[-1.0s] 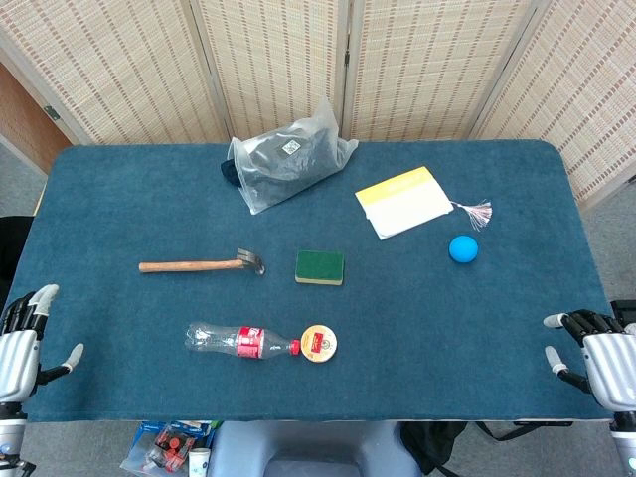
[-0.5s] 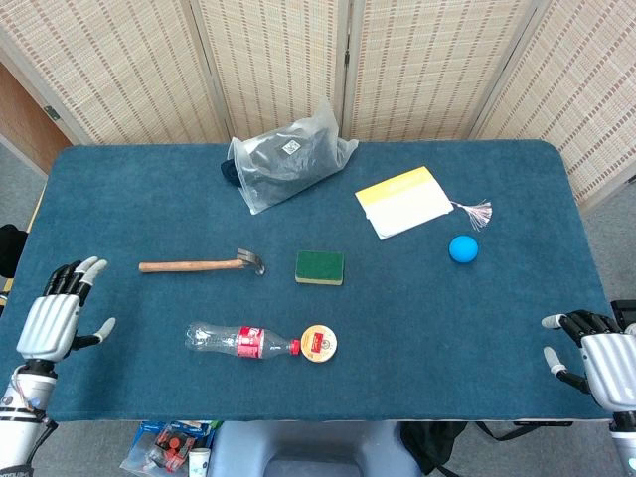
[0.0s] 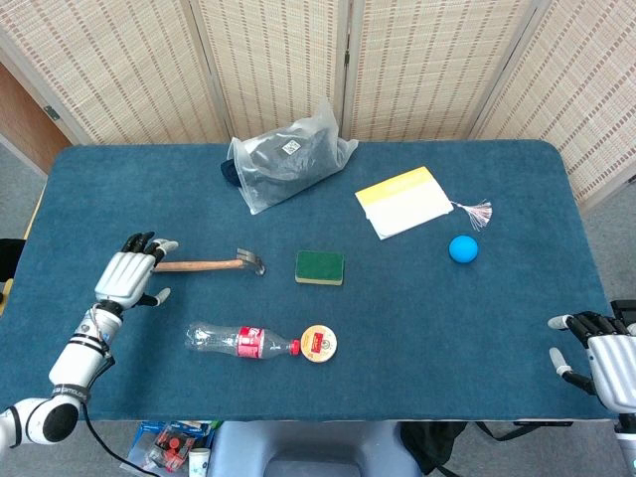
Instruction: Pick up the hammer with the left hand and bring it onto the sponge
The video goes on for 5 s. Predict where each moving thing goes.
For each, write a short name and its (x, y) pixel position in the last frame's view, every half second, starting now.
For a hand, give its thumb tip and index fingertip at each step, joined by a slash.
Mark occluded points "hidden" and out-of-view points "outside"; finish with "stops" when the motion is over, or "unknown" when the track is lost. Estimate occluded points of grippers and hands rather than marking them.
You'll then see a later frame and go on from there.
hammer with wooden handle: (206, 264) (206, 264) (206, 264) (206, 264) (205, 265) (211, 263) (233, 262) (254, 266) (258, 270) (247, 268) (225, 258)
left hand: (168, 290)/(177, 244) (194, 284)/(203, 243) (204, 279)/(211, 250) (208, 275)/(214, 254) (212, 272)/(217, 256) (225, 267)/(226, 253) (247, 265)/(250, 252) (270, 270)/(273, 258) (276, 274)/(278, 262) (265, 270)/(268, 259) (241, 259)/(244, 248)
right hand: (553, 350)/(550, 324) (559, 350)/(556, 323) (566, 350)/(563, 324) (568, 350)/(566, 324) (568, 349)/(566, 324) (568, 349)/(566, 323) (565, 348)/(563, 322) (567, 349)/(564, 323) (571, 351)/(570, 325) (569, 350)/(567, 324) (566, 350)/(564, 324)

